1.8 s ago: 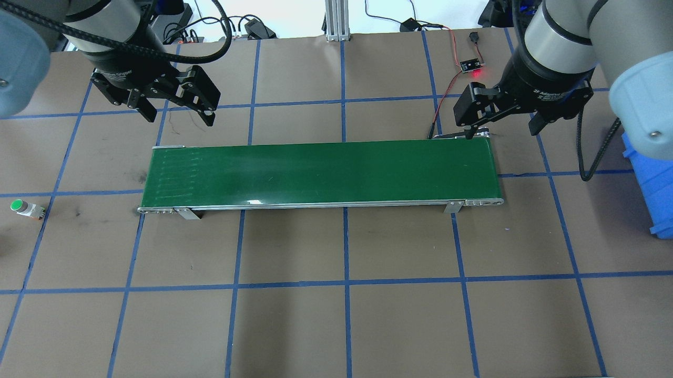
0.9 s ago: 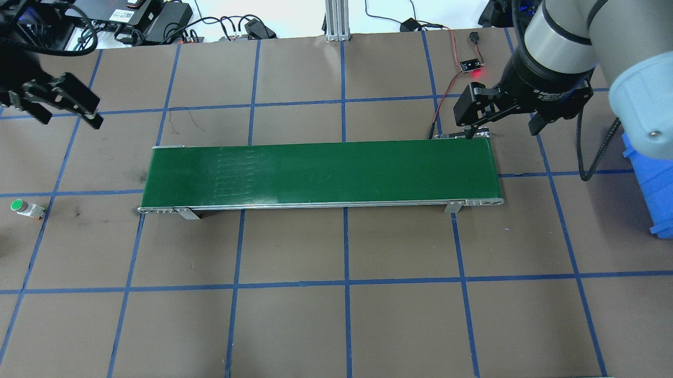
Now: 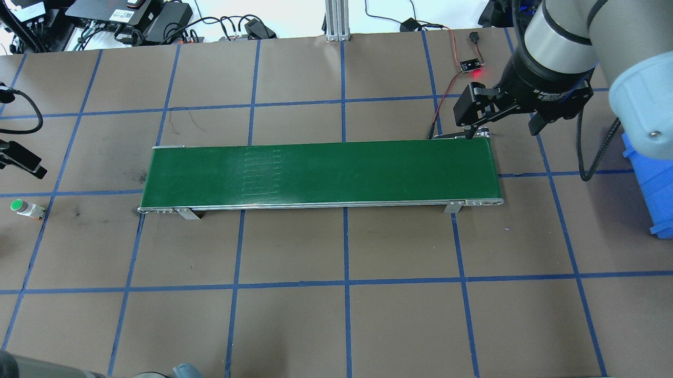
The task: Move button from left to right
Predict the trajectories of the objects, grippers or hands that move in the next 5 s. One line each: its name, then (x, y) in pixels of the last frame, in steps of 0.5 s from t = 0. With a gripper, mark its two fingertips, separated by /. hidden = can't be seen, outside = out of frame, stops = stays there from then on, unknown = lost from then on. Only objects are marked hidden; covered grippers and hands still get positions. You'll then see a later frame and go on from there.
green-capped push button: (28, 209) (28, 209) (28, 209) (28, 209) (27, 207) (29, 186) (54, 159) (130, 156) (142, 161) (153, 164) (173, 165)
robot's left gripper: outside/(33, 187) outside/(22, 208) (4, 203)/(30, 218) (30, 218)/(30, 218) (29, 218)/(29, 218) (29, 196)/(29, 196) (96, 158)/(96, 158) (141, 165)/(141, 165) (153, 170)/(153, 170) (140, 167)/(175, 170) (153, 166)/(193, 170)

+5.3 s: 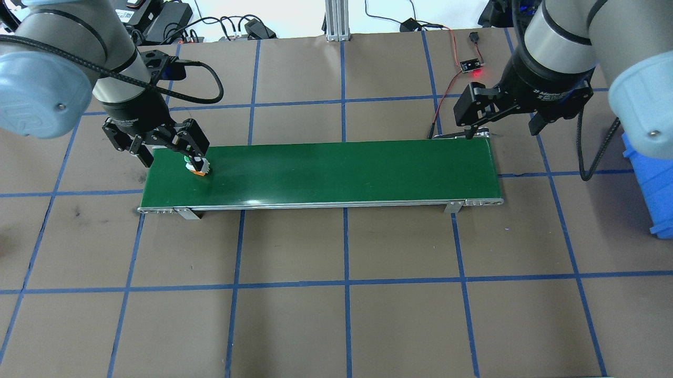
green-capped push button: (197, 165) (218, 164) (247, 162) (271, 162) (295, 161) (318, 160) (339, 160) (361, 158) (391, 158) (418, 157) (442, 156)
robot's left gripper: (152, 164)/(199, 168) (146, 153)/(197, 157) (162, 145)/(211, 146) (161, 141)/(211, 143) (160, 139)/(210, 141) (161, 134)/(211, 136) (160, 123)/(209, 127) stops
robot's right gripper: (469, 134)/(530, 130) (469, 134)/(530, 130) (469, 134)/(530, 130) (469, 133)/(530, 130) (464, 131)/(523, 128) (443, 125)/(493, 123) (437, 140)/(481, 143) (427, 148)/(469, 155) (422, 145)/(464, 155) (414, 134)/(453, 149) (429, 152)/(440, 155)

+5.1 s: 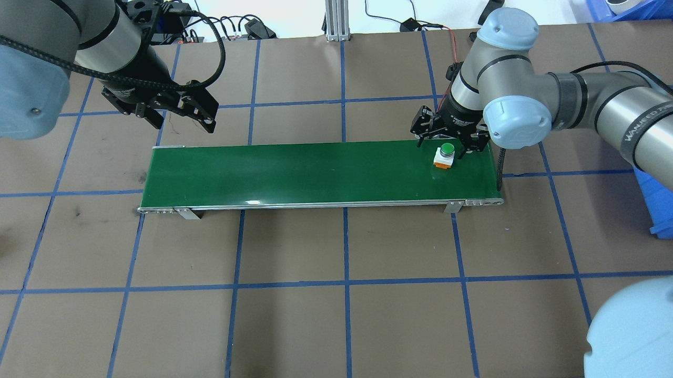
green-capped push button: (445, 155) (473, 145) (515, 124) (596, 109) hidden hidden hidden hidden hidden hidden hidden
robot's left gripper: (162, 124)/(211, 128) (162, 124)/(211, 128) (166, 124)/(215, 128) (171, 124)/(221, 129) (159, 124)/(211, 128) (160, 127)/(212, 130) (152, 127)/(206, 127) (146, 128)/(201, 127) stops
robot's right gripper: (434, 154)/(440, 155) (458, 161)/(458, 161) (506, 127)/(506, 127) (593, 111)/(593, 111) outside outside outside outside outside outside outside

